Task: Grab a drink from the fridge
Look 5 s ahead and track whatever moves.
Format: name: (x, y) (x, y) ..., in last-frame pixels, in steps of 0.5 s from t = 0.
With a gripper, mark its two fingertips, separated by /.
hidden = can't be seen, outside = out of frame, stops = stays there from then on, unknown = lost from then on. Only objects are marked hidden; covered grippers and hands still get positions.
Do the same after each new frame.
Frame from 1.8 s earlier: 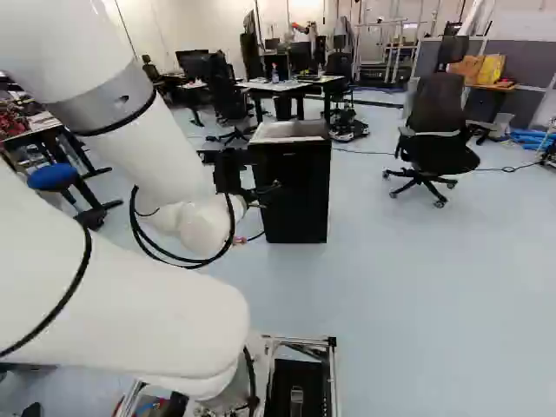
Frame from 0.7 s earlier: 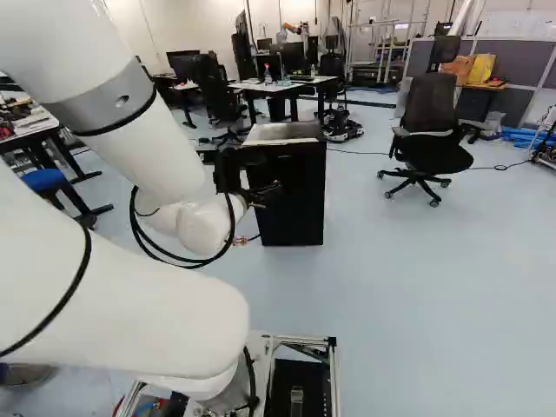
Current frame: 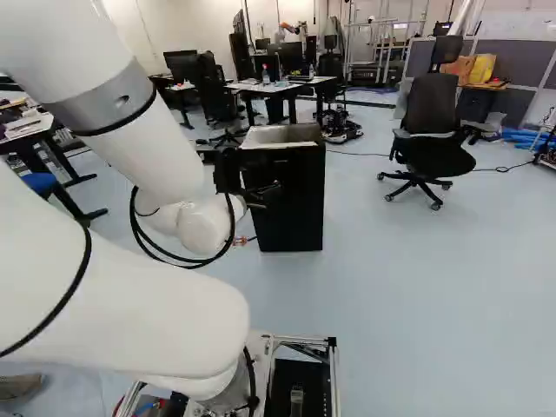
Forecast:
black mini fridge door: (285, 198) (285, 202) (287, 205) (290, 208) (295, 212) (301, 215) (306, 218) stops

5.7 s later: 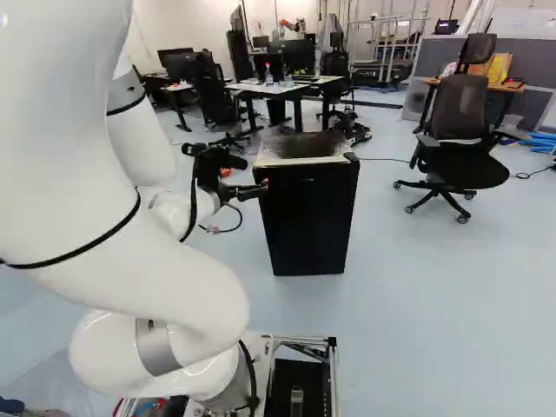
black gripper with orange fingertips: (231, 170)/(268, 182) (231, 176)/(264, 188) (231, 178)/(260, 191) (230, 177)/(257, 190) (234, 174)/(259, 188) (243, 170)/(264, 187) (248, 168)/(267, 187) (251, 169)/(269, 188) (254, 169)/(270, 189) stops

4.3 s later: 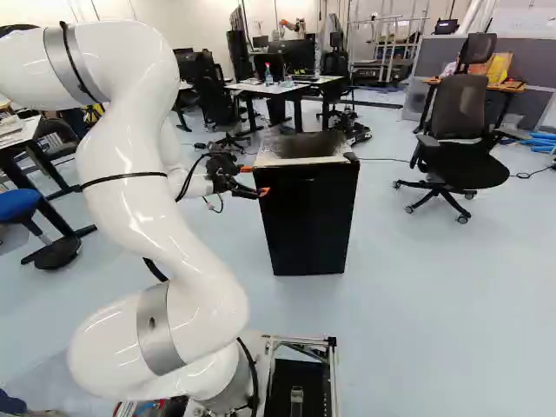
black gripper with orange fingertips: (255, 169)/(270, 189) (256, 169)/(272, 189) (257, 170)/(273, 191) (255, 175)/(271, 195) (254, 179)/(269, 201) (252, 178)/(268, 200) (254, 174)/(269, 196) (257, 173)/(272, 196) (261, 174)/(276, 198) (262, 178)/(277, 204) (262, 186)/(278, 214)

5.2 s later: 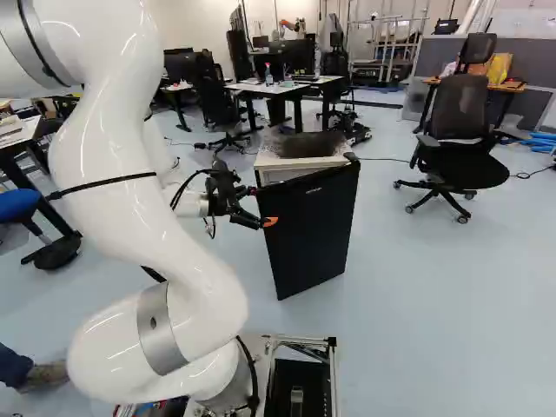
black mini fridge door: (309, 231) (314, 237) (318, 242) (324, 247) (330, 251) (335, 252) (338, 253) (344, 254) (351, 255) (359, 256) (366, 256)
black gripper with orange fingertips: (262, 190)/(278, 219) (271, 198)/(285, 229) (280, 205)/(291, 239) (293, 216)/(299, 253) (307, 225)/(305, 266) (321, 229)/(312, 271) (334, 230)/(318, 272) (348, 231)/(327, 272) (361, 232)/(336, 271) (373, 234)/(343, 272) (386, 235)/(352, 271)

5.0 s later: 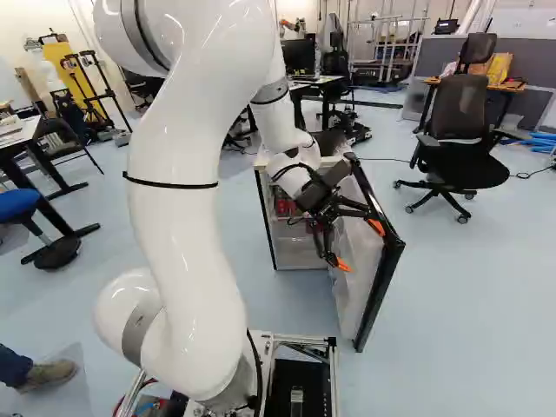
black mini fridge door: (366, 256) (373, 256) (381, 255) stops
black gripper with orange fingertips: (385, 235)/(351, 271) (400, 233)/(366, 268) (417, 224)/(385, 262) (418, 219)/(391, 257) (407, 217)/(389, 258) (391, 204)/(391, 247) (371, 192)/(386, 232) (356, 181)/(378, 213) (336, 175)/(366, 200) (317, 175)/(351, 193) (300, 180)/(335, 190)

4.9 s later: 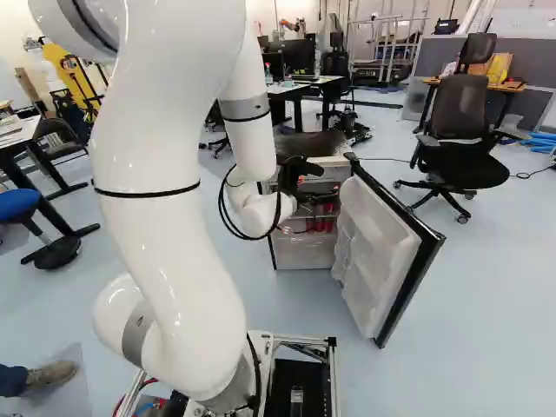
black gripper with orange fingertips: (303, 178)/(339, 189) (288, 186)/(323, 193) (285, 193)/(319, 199) (287, 198)/(319, 205) (289, 202)/(321, 209) (292, 205)/(323, 212) (296, 205)/(325, 212) (298, 204)/(326, 212) (301, 205)/(328, 213) (304, 205)/(331, 214) (306, 204)/(332, 214)

